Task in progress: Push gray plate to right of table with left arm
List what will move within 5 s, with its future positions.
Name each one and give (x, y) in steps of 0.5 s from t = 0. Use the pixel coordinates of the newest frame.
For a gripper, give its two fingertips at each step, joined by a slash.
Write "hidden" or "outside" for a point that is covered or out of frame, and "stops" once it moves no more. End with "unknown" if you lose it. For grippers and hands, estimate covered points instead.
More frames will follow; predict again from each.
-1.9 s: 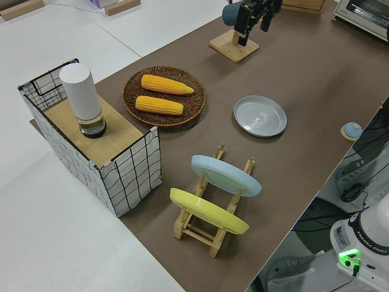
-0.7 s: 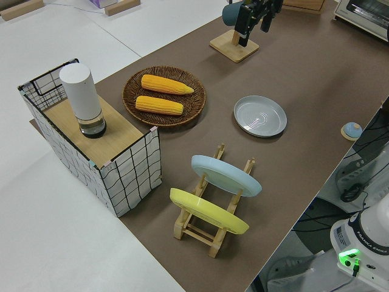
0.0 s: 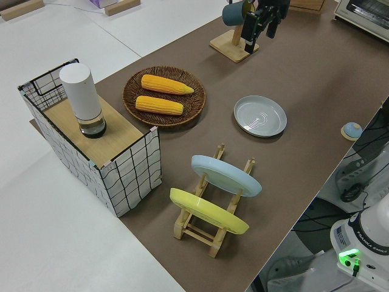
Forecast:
black robot gripper: (249, 52)/(270, 37) (261, 61)/(282, 46) (272, 71)/(292, 54) (267, 78)/(288, 61) (263, 84)/(283, 68) (260, 93)/(279, 77) (256, 101)/(275, 85) (252, 109)/(271, 93) (247, 117)/(266, 100) (242, 124)/(261, 108) (239, 131)/(257, 116)

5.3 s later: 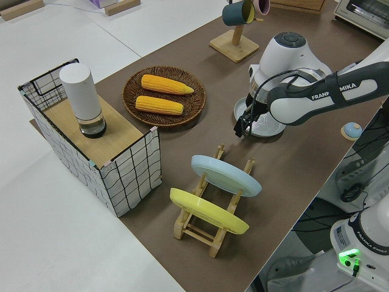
gray plate: (260, 116) (260, 116) (260, 116) (260, 116) (260, 117) (265, 112) (271, 107) (277, 101) (285, 95) (292, 88) (299, 81)
black robot gripper: (238, 136)/(256, 120) (239, 137)/(256, 120) (240, 137)/(257, 121) (243, 135)/(253, 125) (246, 132)/(249, 128) (252, 127)/(255, 124) (259, 122)/(261, 119) (266, 116)/(269, 113) (275, 110)/(277, 107) (283, 103)/(285, 100) (292, 95)/(294, 92)

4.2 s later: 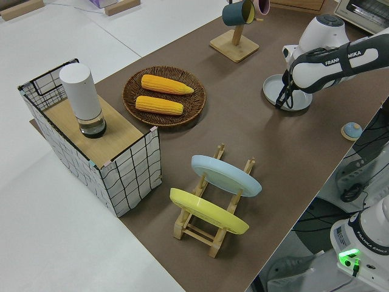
gray plate: (288, 92) (295, 85) (302, 78) (310, 70) (315, 65) (320, 61) (323, 58) (326, 56) stops
black robot gripper: (278, 108)/(280, 105) (287, 100)/(289, 97) (296, 92)/(298, 89) (304, 84)/(306, 81) (310, 79)/(312, 76) (316, 75)/(318, 72) (320, 72)/(322, 69) (323, 70)/(325, 67) (323, 72)/(329, 64) (322, 73)/(331, 62) (321, 74)/(332, 61)

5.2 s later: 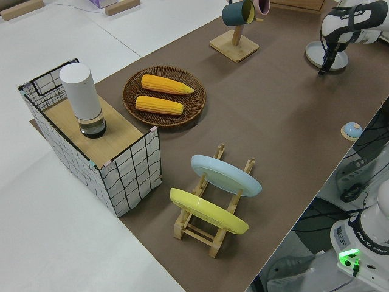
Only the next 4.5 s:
black robot gripper: (321, 74)/(332, 60) (315, 68)/(326, 54) (308, 62)/(320, 48) (302, 59)/(314, 46) (295, 57)/(307, 44) (285, 57)/(301, 43) (275, 58)/(293, 44) (261, 64)/(283, 50) (251, 65)/(275, 51) (242, 65)/(269, 50)

